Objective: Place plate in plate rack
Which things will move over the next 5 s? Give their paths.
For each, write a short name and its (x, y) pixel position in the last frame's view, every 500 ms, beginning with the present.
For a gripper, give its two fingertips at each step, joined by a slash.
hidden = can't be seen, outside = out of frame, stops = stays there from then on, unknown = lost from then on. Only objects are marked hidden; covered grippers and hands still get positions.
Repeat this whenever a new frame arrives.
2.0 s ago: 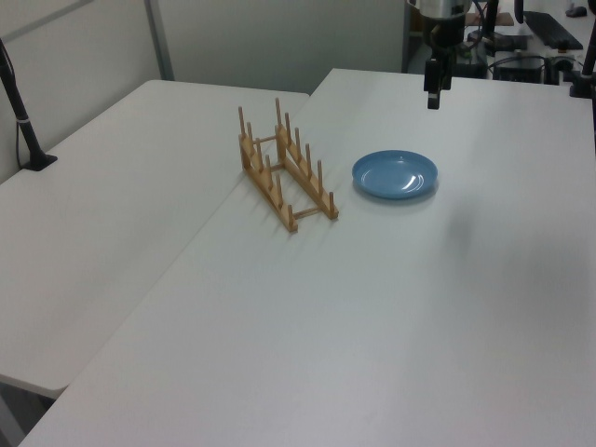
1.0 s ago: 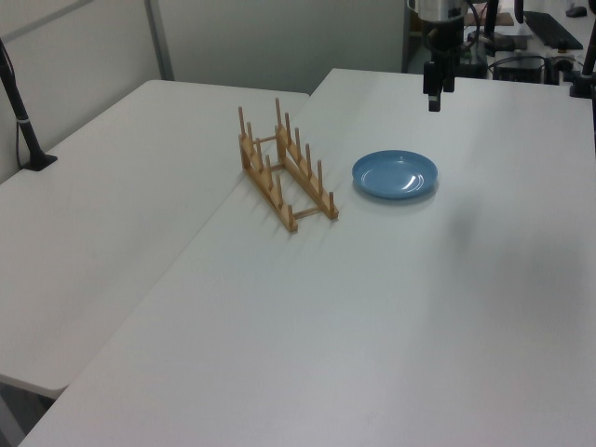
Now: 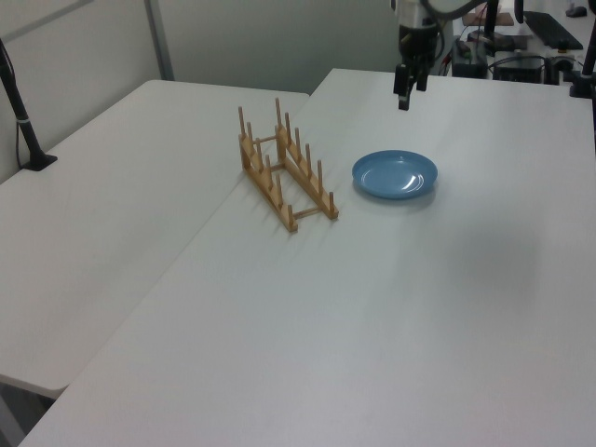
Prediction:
blue plate: (395, 174) (395, 174) (395, 174) (395, 174) (394, 176) (394, 175) (393, 165) (389, 163) (393, 165) stops
gripper: (421, 91)/(404, 109) (413, 122)/(396, 138) (414, 143)/(402, 157) (418, 149)/(409, 161) (419, 162)/(413, 169) (416, 159)/(413, 163) (404, 117)/(404, 117) (376, 76)/(376, 76) (404, 112)/(395, 121) (419, 134)/(405, 149) (420, 149)/(409, 161)

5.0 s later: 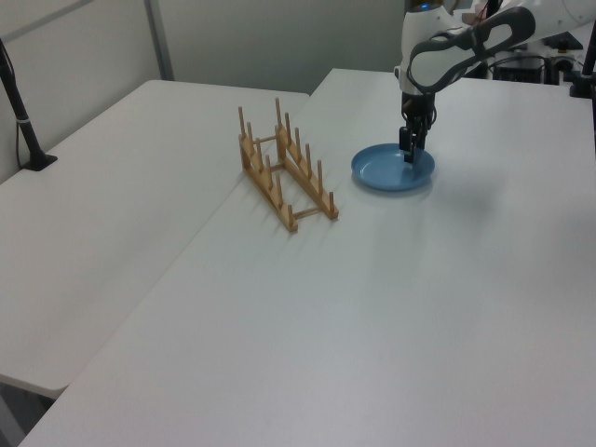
blue plate: (393, 167) (399, 171) (399, 171) (399, 165) (393, 150) (376, 111) (347, 87) (324, 91) (316, 96) (311, 93) (307, 105)
gripper: (421, 150)/(410, 162) (417, 158)/(414, 162) (417, 157)/(414, 160) (417, 148)/(414, 151) (413, 126)/(411, 128) (392, 67)/(391, 68) (358, 48)/(358, 49) (325, 42)/(325, 44) (308, 52)/(308, 54) (300, 44)/(300, 46) (293, 57)/(294, 60)

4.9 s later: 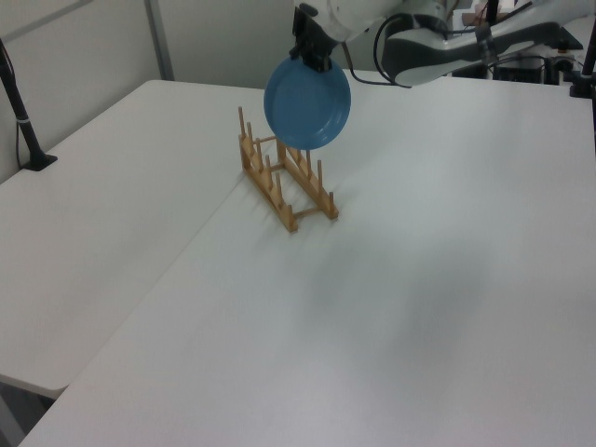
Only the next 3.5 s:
blue plate: (307, 102) (306, 123) (301, 134) (295, 149) (293, 155) stops
gripper: (294, 53)/(295, 55) (288, 79)/(289, 81) (284, 89)/(285, 92) (276, 93)/(283, 109) (271, 79)/(270, 120) (307, 121)/(282, 145) (399, 113)/(381, 132) (449, 91)/(434, 108)

